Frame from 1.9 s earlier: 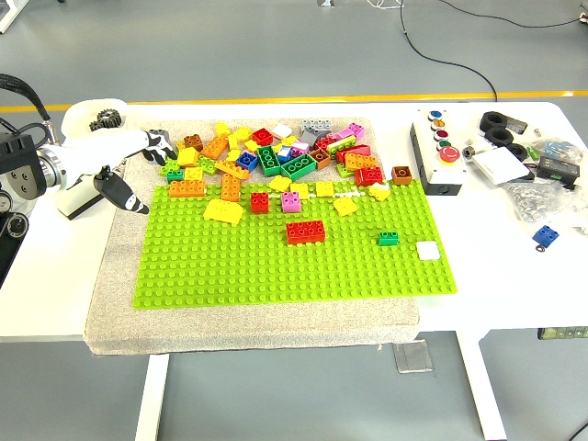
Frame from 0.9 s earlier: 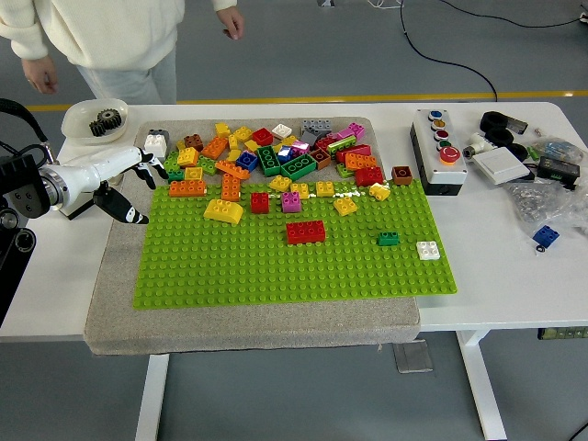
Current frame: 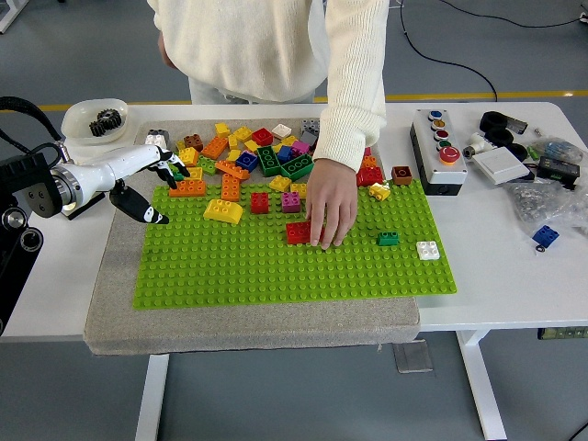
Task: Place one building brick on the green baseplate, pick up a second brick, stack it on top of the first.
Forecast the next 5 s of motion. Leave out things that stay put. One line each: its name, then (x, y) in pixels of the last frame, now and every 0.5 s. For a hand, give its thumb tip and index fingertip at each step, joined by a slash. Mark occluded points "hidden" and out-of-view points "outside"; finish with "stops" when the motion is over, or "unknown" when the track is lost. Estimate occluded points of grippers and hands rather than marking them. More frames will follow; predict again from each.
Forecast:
long red brick: (305, 232) (239, 240) (213, 243) stops
long light gray brick: (316, 128) hidden hidden (334, 102) hidden hidden hidden hidden (387, 87) (344, 103) (295, 109)
square dark gray brick: (310, 138) hidden hidden (315, 120) stops
white and black robot hand: (168, 221)/(189, 175) (164, 214)/(183, 163) (170, 221)/(186, 169) (182, 236)/(197, 186) (193, 244)/(207, 194) (211, 266)/(228, 216) (218, 267)/(237, 220) (214, 254)/(230, 218) (217, 254)/(231, 222) (219, 256)/(234, 224) (220, 256)/(236, 223)
human hand on the left: (176, 63)/(175, 69) outside outside (176, 84)/(176, 90) (146, 72)/(144, 80) (168, 86)/(165, 96) outside outside (388, 84)/(390, 94) (341, 100)/(336, 107) (291, 102)/(281, 111)
human hand on the right: (308, 218)/(314, 244) (247, 226)/(245, 253) (260, 172)/(261, 190) (300, 50)/(310, 63) (339, 67)/(352, 73) (303, 36)/(311, 42) (325, 64)/(332, 77) outside outside (372, 13)/(378, 22) (381, 35)/(387, 47)

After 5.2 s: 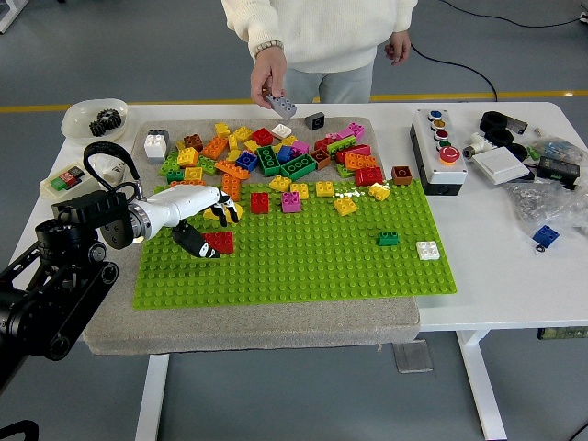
long light gray brick: (281, 106) (306, 126) (306, 128) (306, 129) (306, 128) (308, 127) (331, 91) (345, 89) stops
square dark gray brick: (315, 120) (320, 119) (316, 120) (310, 121) (308, 121) (308, 118) (334, 72) (347, 72) stops
white and black robot hand: (220, 255)/(237, 221) (214, 259)/(233, 225) (210, 258)/(228, 224) (212, 262)/(231, 229) (213, 260)/(230, 230) (216, 257)/(230, 232) (213, 252)/(230, 227) stops
human hand on the left: (278, 96)/(269, 107) (305, 114)/(289, 121) (320, 125)/(310, 131) (318, 125)/(308, 134) (317, 123)/(312, 132) (316, 121)/(308, 138) (336, 64)/(342, 85) (348, 63)/(349, 87) (352, 61)/(344, 84) (351, 61)/(342, 82) (348, 62)/(339, 84)
human hand on the right: (388, 50)/(393, 63) (410, 76)/(415, 89) (379, 73)/(386, 86) (377, 74)/(383, 87) (375, 79)/(381, 91) (346, 88)/(349, 98) (334, 64)/(337, 101) (345, 62)/(351, 101) (354, 70)/(355, 100) (355, 76)/(352, 99) (353, 68)/(354, 99)

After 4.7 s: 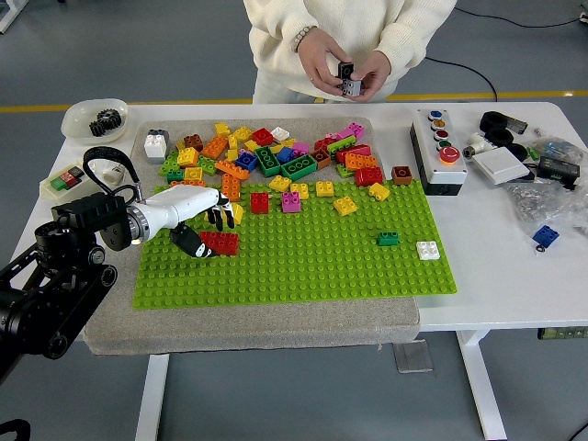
long light gray brick: (349, 87) (347, 88) (347, 89) (348, 89) (349, 89) (350, 89) (350, 89) (351, 90) (349, 85) (362, 81) (360, 78)
square dark gray brick: (345, 71) (343, 73) (345, 72) (345, 72) (346, 72) (347, 72) (347, 72) (347, 72) (349, 70) (364, 65) (363, 64)
white and black robot hand: (217, 254)/(232, 227) (218, 255)/(232, 229) (219, 257)/(233, 231) (220, 256)/(235, 229) (219, 258)/(236, 230) (219, 260)/(236, 231) (219, 263)/(237, 233) (220, 267)/(237, 238) (221, 263)/(235, 235) (220, 259)/(234, 231) (222, 254)/(235, 226)
human hand on the left: (350, 62)/(342, 83) (347, 62)/(337, 85) (347, 62)/(341, 85) (350, 59)/(342, 85) (349, 58)/(342, 85) (347, 57)/(343, 85) (342, 60)/(343, 85) (336, 62)/(343, 86) (354, 58)/(345, 92) (369, 53)/(370, 84) (366, 53)/(374, 81)
human hand on the right: (354, 76)/(352, 99) (352, 62)/(355, 98) (350, 62)/(354, 99) (352, 63)/(358, 99) (353, 64)/(359, 99) (354, 65)/(359, 99) (354, 64)/(359, 99) (354, 66)/(360, 100) (355, 61)/(357, 96) (370, 56)/(369, 90) (368, 55)/(369, 90)

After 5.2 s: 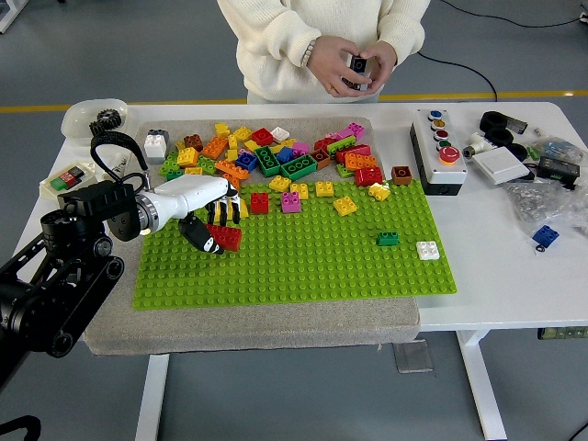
long red brick: (221, 238) (221, 241) (222, 243) (230, 243) (238, 253) (244, 260) (248, 260) (250, 265) stops
long light gray brick: (356, 78) (349, 80) (350, 77) (350, 74) (347, 73) stops
white and black robot hand: (223, 252)/(236, 223) (224, 255)/(236, 226) (226, 256)/(237, 227) (235, 259)/(243, 229) (244, 267)/(252, 237) (250, 274)/(259, 242) (254, 274)/(262, 243) (256, 279)/(265, 247) stops
human hand on the left: (360, 53)/(370, 82) (354, 51)/(363, 86) (355, 49)/(367, 81) (354, 51)/(365, 77) (356, 54)/(361, 78) (355, 61)/(360, 80) (348, 61)/(359, 84) (351, 63)/(359, 85) stops
human hand on the right: (363, 55)/(366, 92) (355, 55)/(356, 91) (369, 56)/(355, 88) (356, 57)/(353, 89) (359, 61)/(352, 90) (360, 67)/(352, 88) (359, 64)/(355, 89) stops

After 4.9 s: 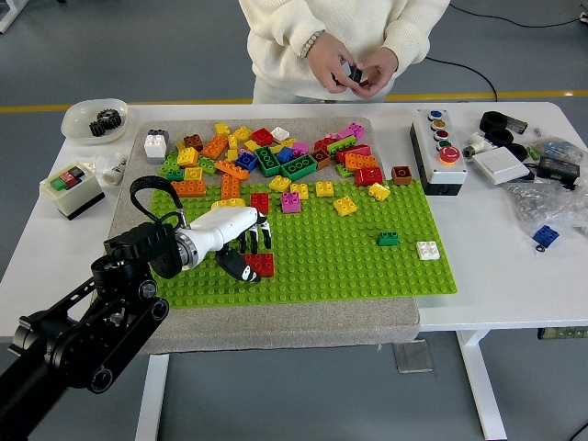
white and black robot hand: (261, 279)/(268, 248) (259, 279)/(267, 247) (261, 281)/(269, 250) (265, 279)/(270, 249) (269, 278)/(270, 248) (269, 277)/(269, 246) (270, 272)/(270, 241) (275, 266)/(270, 236) (275, 271)/(271, 238) (277, 280)/(268, 248) (267, 288)/(259, 255)

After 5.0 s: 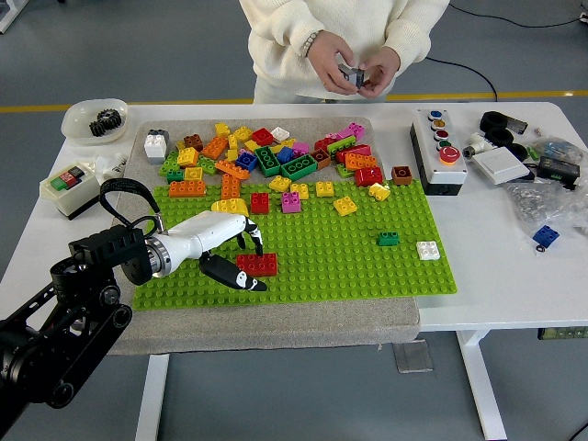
long light gray brick: (346, 74) (313, 104) (308, 129) (317, 129) stops
square dark gray brick: (358, 78) (362, 86) (352, 86) (311, 74) (285, 73) (282, 70) (289, 78) (286, 96) (287, 109) (291, 113) (292, 115)
human hand on the left: (352, 64)/(356, 90) (327, 91)/(309, 115) (321, 93)/(312, 113) (314, 66)/(318, 87) (286, 63)/(293, 85) (284, 59)/(289, 82) (290, 68)/(295, 89) (290, 89)/(288, 108) (294, 103)/(285, 121) (299, 107)/(288, 124) (301, 109)/(290, 126)
human hand on the right: (362, 66)/(361, 91) (367, 74)/(370, 95) (358, 75)/(359, 97) (316, 68)/(323, 90) (290, 66)/(297, 88) (287, 62)/(290, 85) (294, 66)/(298, 88) outside outside outside outside

